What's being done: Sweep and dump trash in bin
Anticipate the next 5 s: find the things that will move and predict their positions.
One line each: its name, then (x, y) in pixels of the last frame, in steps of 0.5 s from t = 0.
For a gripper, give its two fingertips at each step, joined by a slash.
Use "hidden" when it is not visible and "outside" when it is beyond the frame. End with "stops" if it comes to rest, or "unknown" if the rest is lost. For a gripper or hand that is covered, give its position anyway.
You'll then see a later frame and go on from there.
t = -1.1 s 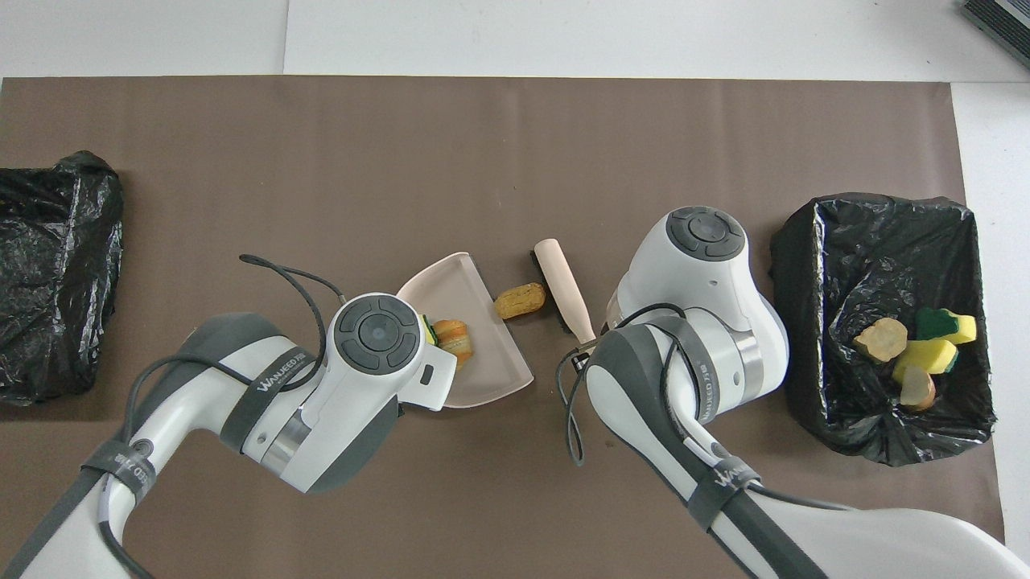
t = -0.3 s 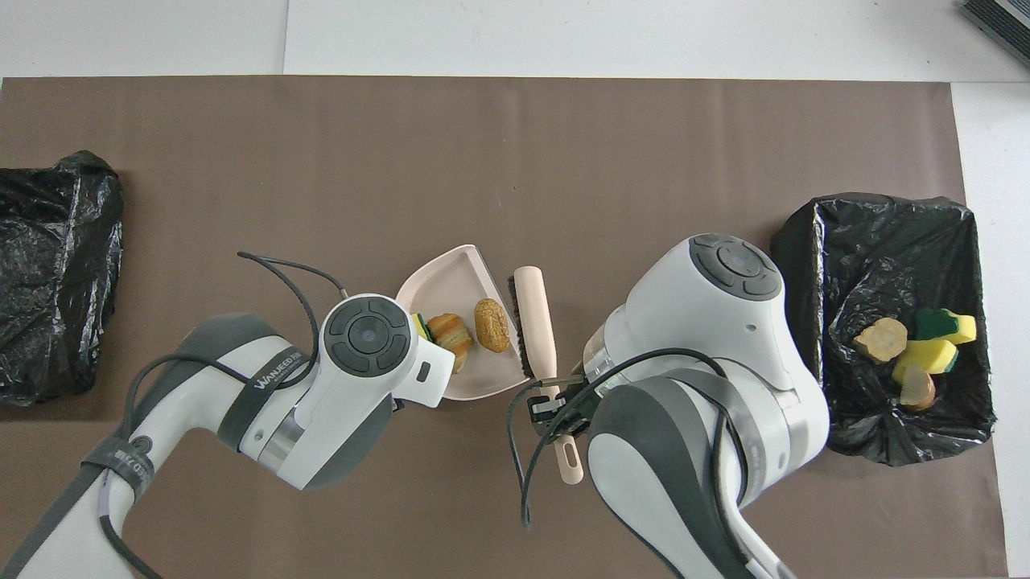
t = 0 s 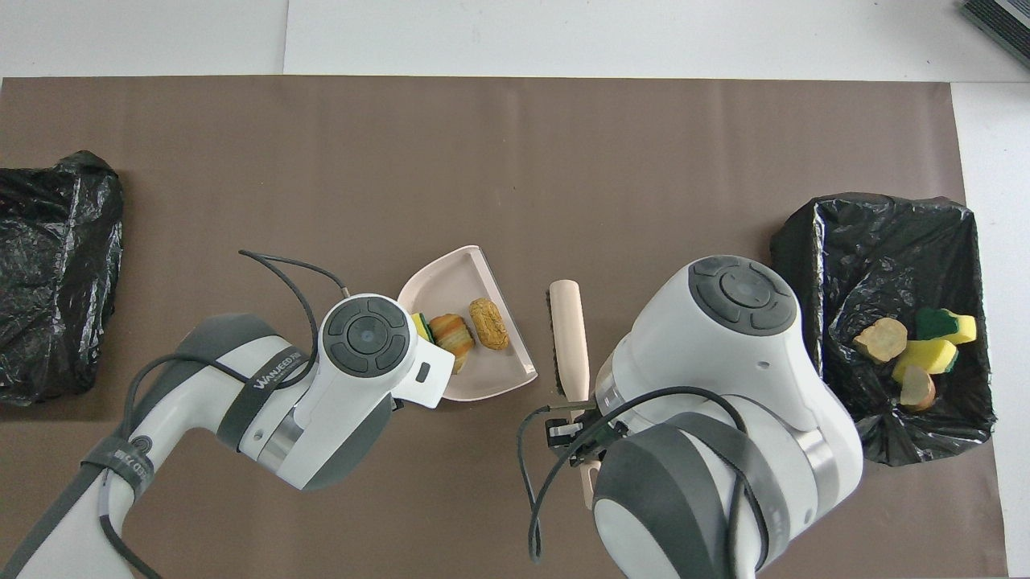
beige dustpan: (457, 326) (455, 326) (399, 294) (218, 273) (24, 262) hidden hidden hidden hidden (142, 242) (315, 239)
beige hand brush: (576, 388) (581, 473) (580, 468) (518, 455) (483, 459) (476, 463) stops
golden brown nugget: (488, 325) (486, 323) (432, 291) (259, 274) (53, 268) hidden hidden (31, 273) (35, 267) hidden hidden
striped bread piece: (452, 339) (450, 338) (395, 309) (219, 293) (24, 290) hidden hidden hidden (13, 299) hidden hidden
yellow and green sponge: (420, 333) (418, 330) (360, 302) (179, 287) hidden hidden hidden hidden hidden hidden hidden
robot's left gripper: (379, 375)/(371, 356) (375, 370)/(367, 350) (310, 343)/(302, 322) (111, 329)/(103, 306) outside outside outside outside outside (9, 262)/(3, 237) (262, 303)/(245, 287)
robot's right gripper: (595, 457)/(576, 458) (602, 544)/(582, 547) (598, 538)/(578, 540) (529, 514)/(510, 515) (491, 520)/(474, 521) (486, 514)/(469, 514) (496, 518)/(451, 520) (530, 445)/(465, 442) (616, 357)/(550, 347) (796, 285)/(723, 278) (991, 297)/(900, 291)

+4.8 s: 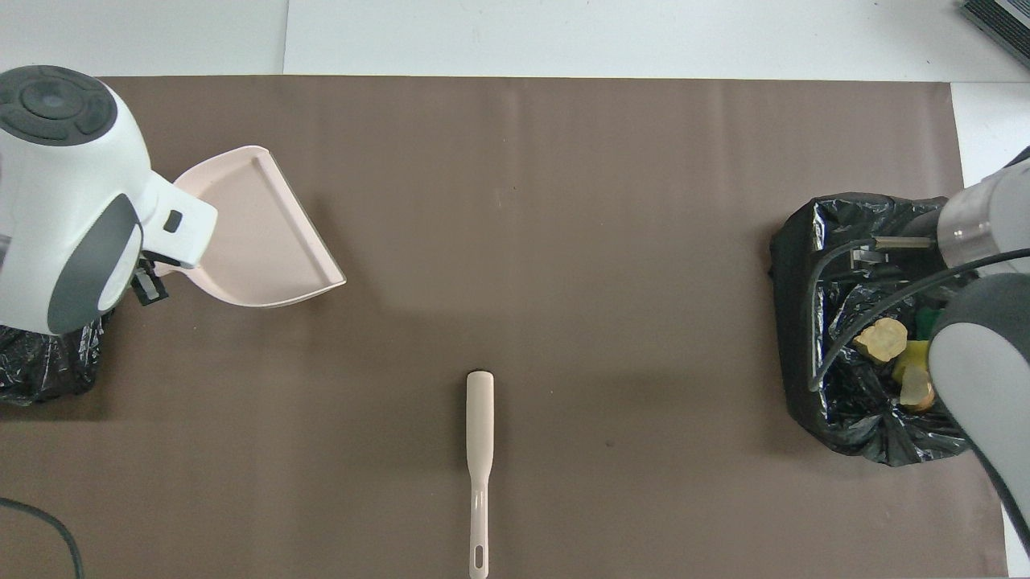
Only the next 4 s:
beige dustpan: (245, 235) (391, 244) (452, 226) (472, 212) stops
robot's left gripper: (151, 284)/(139, 263) (352, 313)/(332, 302) (455, 287)/(434, 284) (484, 269)/(464, 269) (495, 262)/(456, 263) (396, 274)/(324, 278) (213, 354)/(124, 348) (86, 324)/outside (76, 322)/outside
robot's right gripper: (902, 282)/(821, 277) outside/(956, 304) outside/(952, 311) outside/(955, 311) outside/(960, 319) outside/(961, 322) outside/(961, 323) outside/(969, 325) outside/(969, 326)

